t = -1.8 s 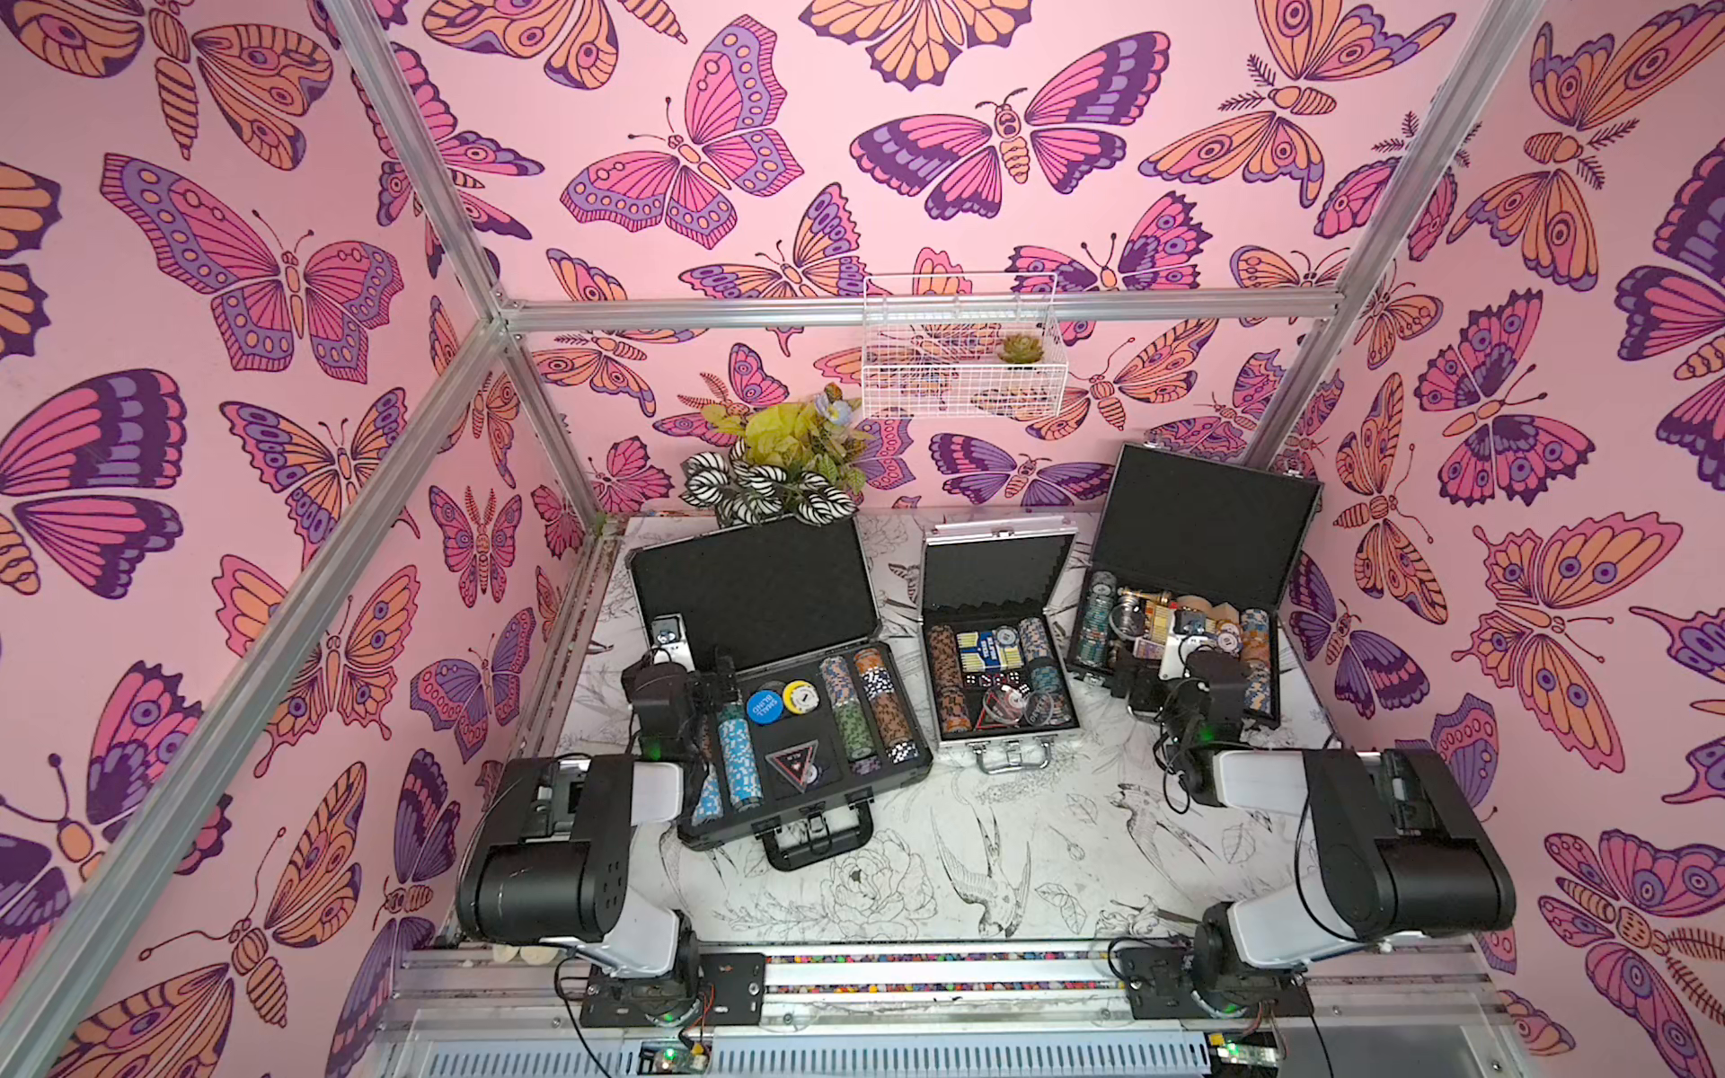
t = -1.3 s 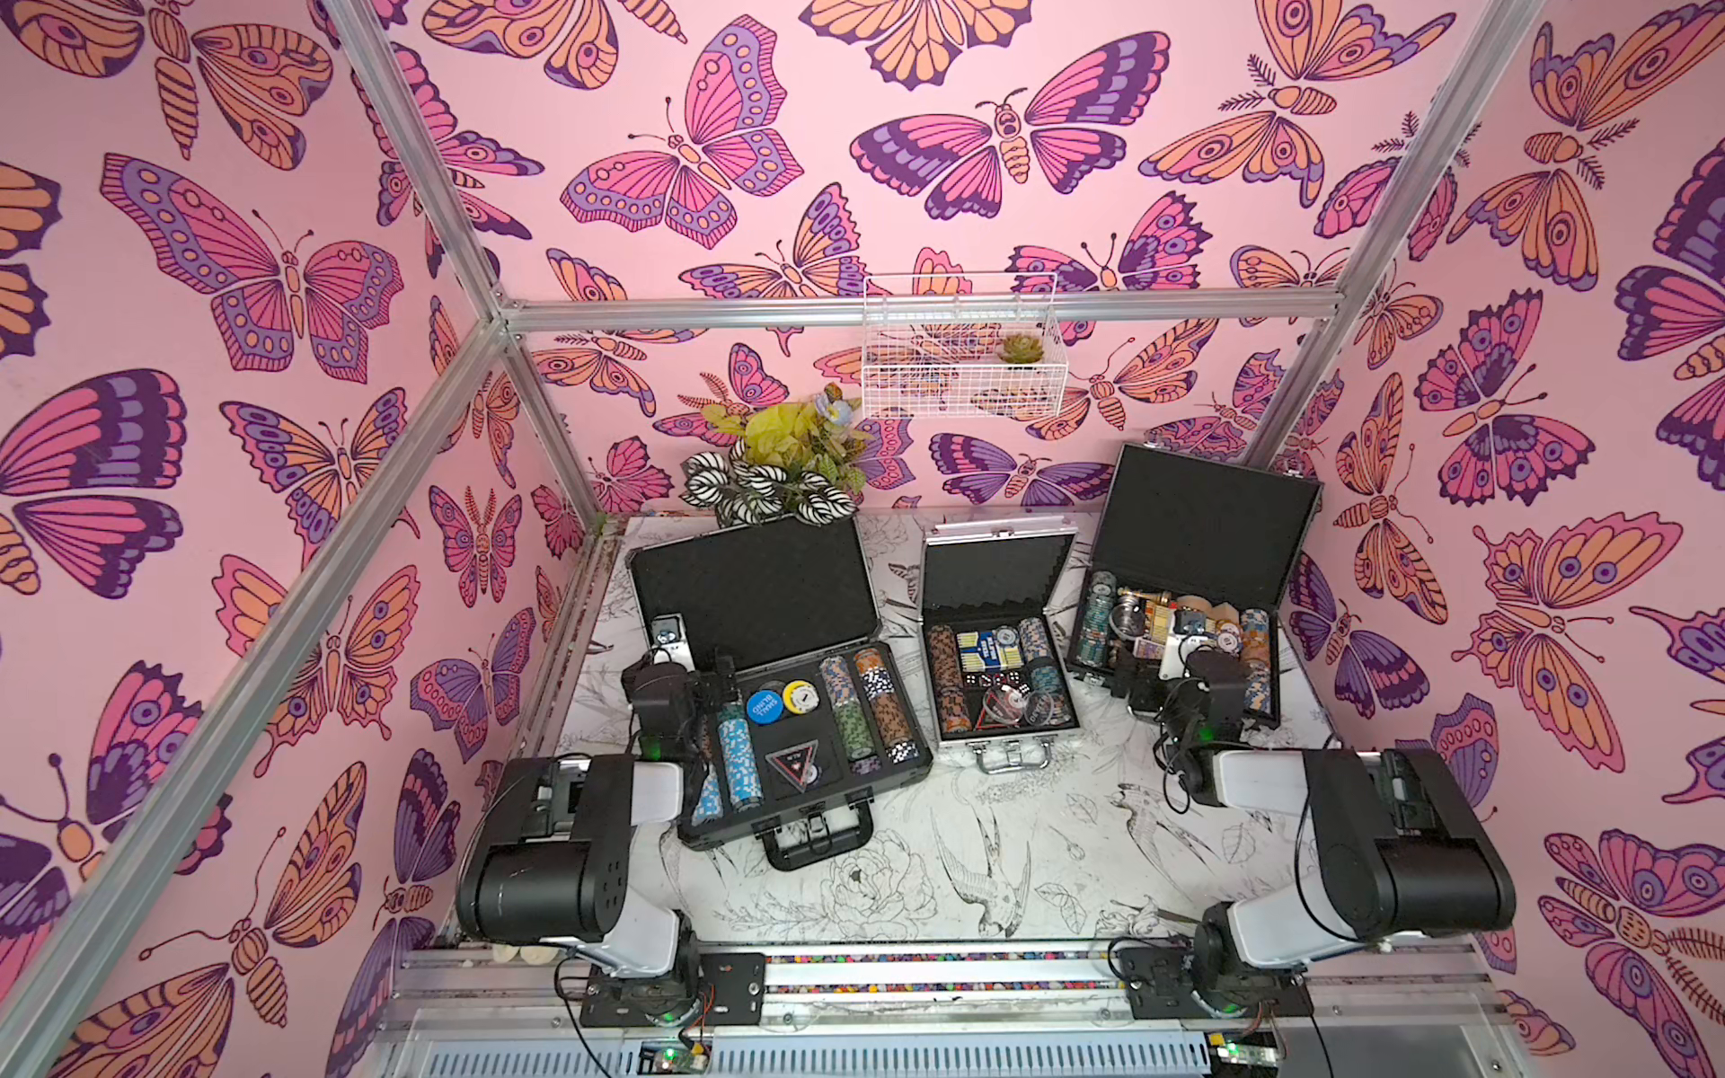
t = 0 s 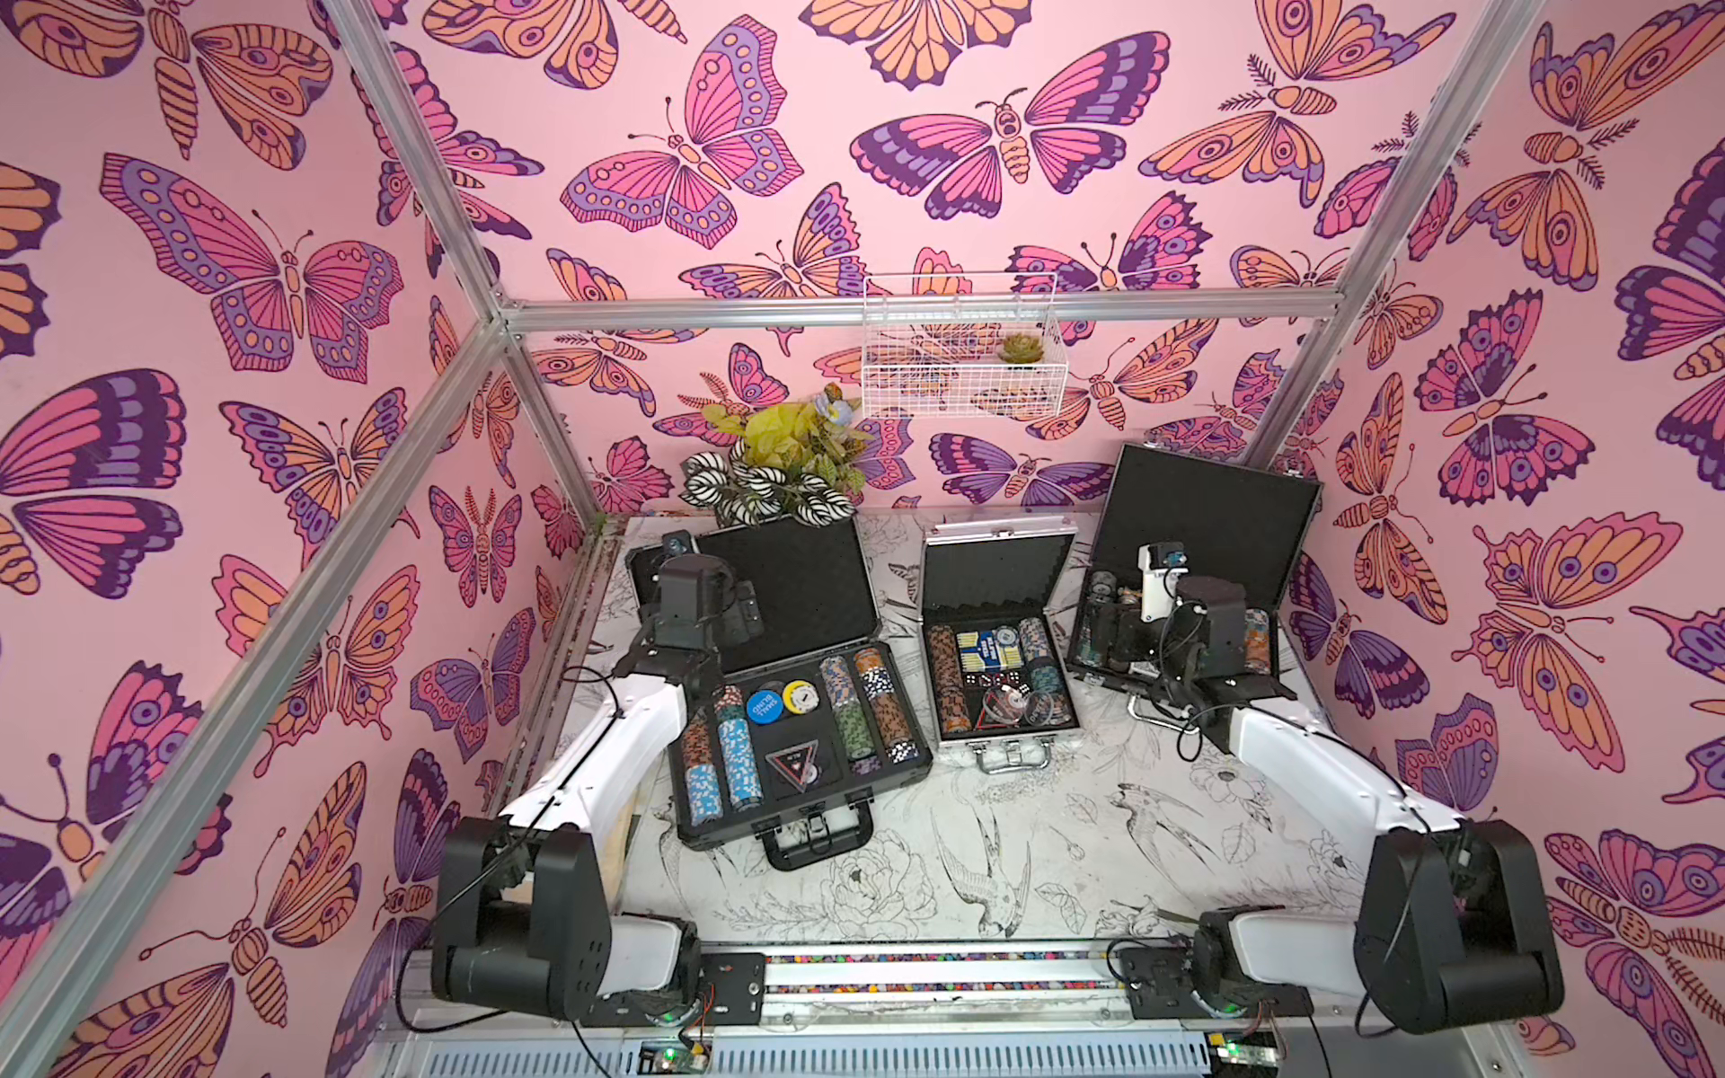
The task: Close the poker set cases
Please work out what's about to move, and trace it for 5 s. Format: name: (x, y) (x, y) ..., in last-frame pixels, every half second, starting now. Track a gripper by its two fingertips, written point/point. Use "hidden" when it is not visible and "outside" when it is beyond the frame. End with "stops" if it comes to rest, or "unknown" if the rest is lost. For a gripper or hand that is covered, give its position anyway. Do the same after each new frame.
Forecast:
robot's left gripper: (671, 611)/(739, 594) (751, 592)/(817, 595) (835, 591)/(894, 583) (886, 549)/(940, 534) (908, 531)/(958, 515) (924, 544)/(971, 531) (925, 549)/(970, 539) (924, 569)/(969, 558) (921, 574)/(968, 565) (913, 564)/(961, 556) (900, 566)/(950, 559)
robot's right gripper: (1089, 603)/(1149, 602) (1068, 619)/(1118, 623) (1040, 640)/(1076, 650) (1026, 613)/(1048, 630) (1022, 602)/(1041, 621) (1021, 600)/(1038, 619) (1026, 593)/(1042, 613) (1039, 582)/(1053, 602) (1045, 583)/(1059, 603) (1050, 588)/(1064, 608) (1055, 617)/(1071, 636)

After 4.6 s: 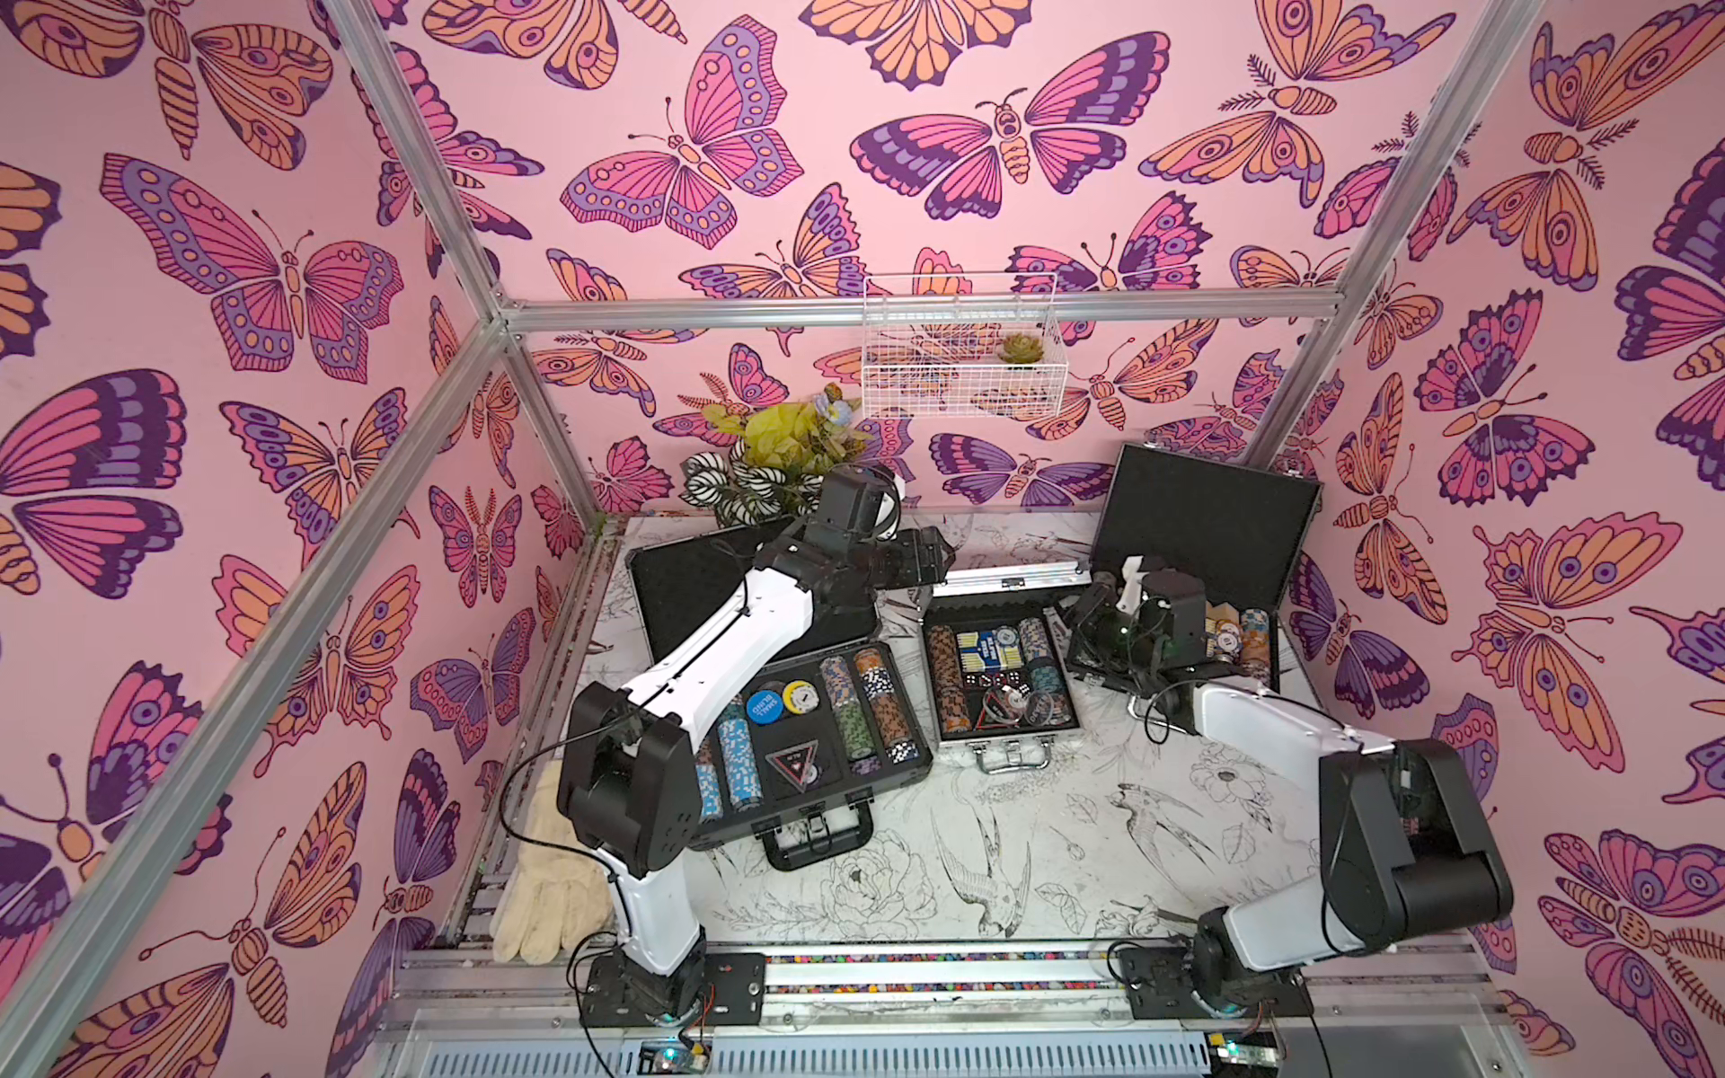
robot's left gripper: (907, 564)/(956, 556) (900, 566)/(950, 559) (908, 569)/(958, 564) (920, 583)/(972, 581) (929, 604)/(981, 605) (950, 638)/(1001, 643) (955, 671)/(995, 675) stops
robot's right gripper: (1051, 591)/(1066, 611) (1055, 623)/(1072, 642) (1057, 661)/(1076, 680) (1059, 691)/(1081, 710) (1069, 714)/(1095, 732) (1071, 730)/(1098, 747) (1059, 722)/(1083, 736) (1013, 735)/(1038, 745) (996, 734)/(1024, 744) stops

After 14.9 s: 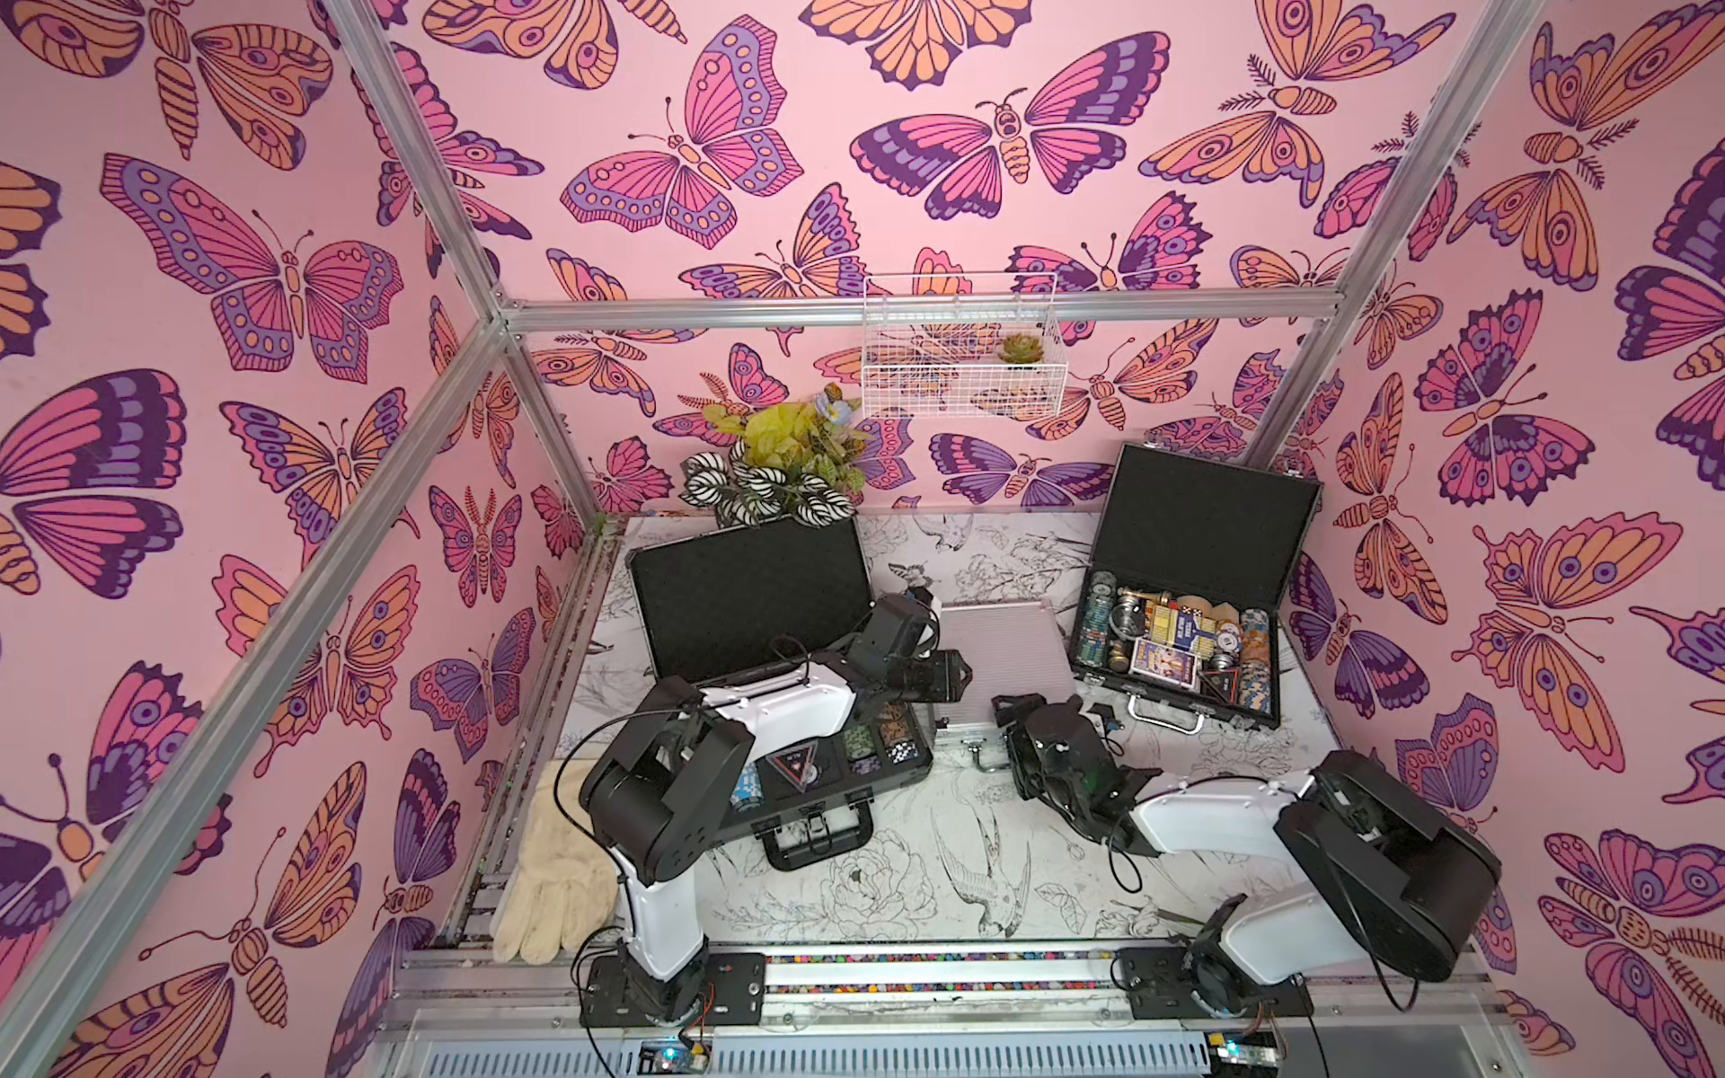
small silver poker case: (1000, 676) (1000, 676) (1000, 676) (1000, 676) (1000, 676) (1000, 676) (1000, 676) (1000, 676) (1000, 676) (988, 660) (973, 623)
robot's left gripper: (941, 679)/(971, 679) (941, 680)/(970, 680) (941, 680)/(970, 680) (940, 681)/(970, 680) (940, 680)/(972, 680) (939, 681)/(971, 681) (939, 681)/(972, 680) (938, 680)/(976, 680) (907, 692)/(952, 689) (878, 658)/(926, 651) (846, 654)/(895, 645)
robot's right gripper: (997, 699)/(1010, 747) (996, 701)/(1011, 748) (994, 704)/(1011, 752) (976, 700)/(991, 746) (1002, 685)/(1028, 728) (1050, 744)/(1079, 761) (1033, 751)/(1052, 755) (1031, 743)/(1047, 745) (1033, 741)/(1046, 741) (1027, 727)/(1039, 728) (1001, 684)/(1014, 686)

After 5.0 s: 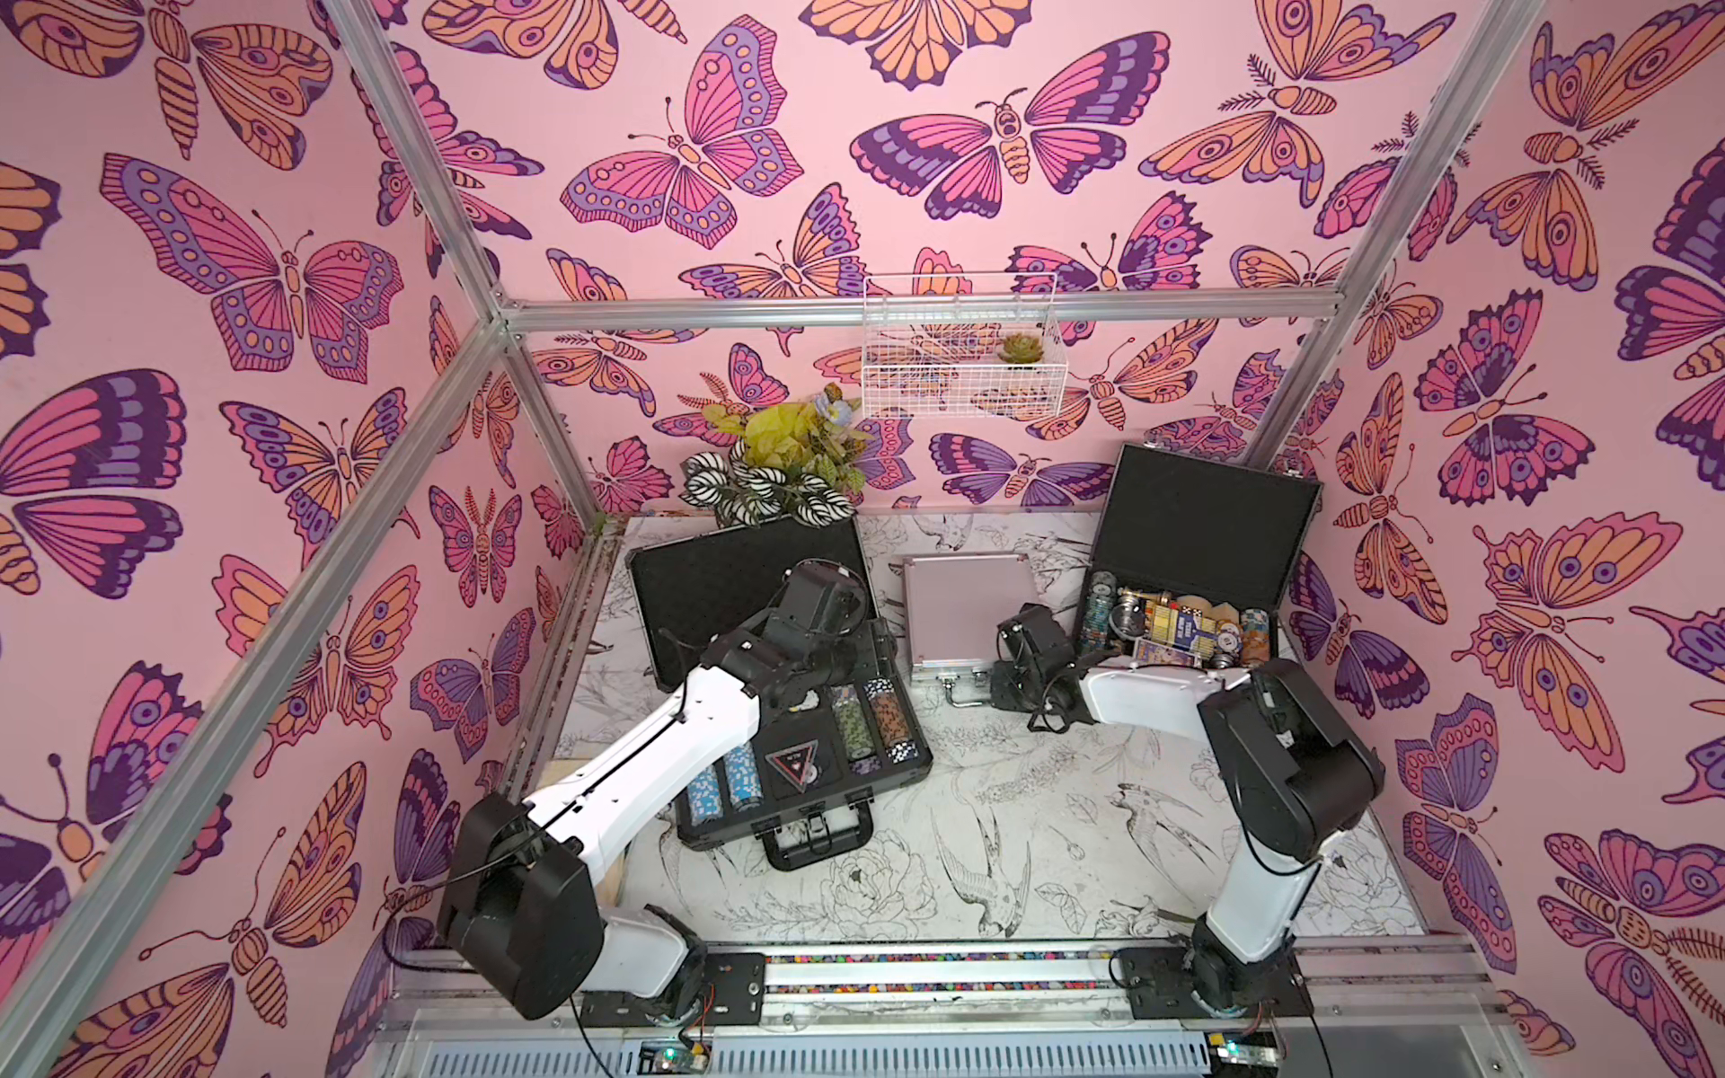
small silver poker case: (973, 623) (962, 596) (954, 574) (945, 558) (943, 552) (943, 552) (943, 552) (942, 552) (936, 551) (927, 549) (922, 547)
robot's right gripper: (1001, 684)/(1014, 686) (984, 651)/(1002, 653) (975, 627)/(993, 629) (960, 606)/(978, 609) (956, 598)/(980, 603) (1002, 546)/(1027, 555) (990, 557)/(1013, 567) (978, 539)/(1001, 549) (975, 536)/(996, 546) (962, 531)/(981, 542) (961, 537)/(980, 549)

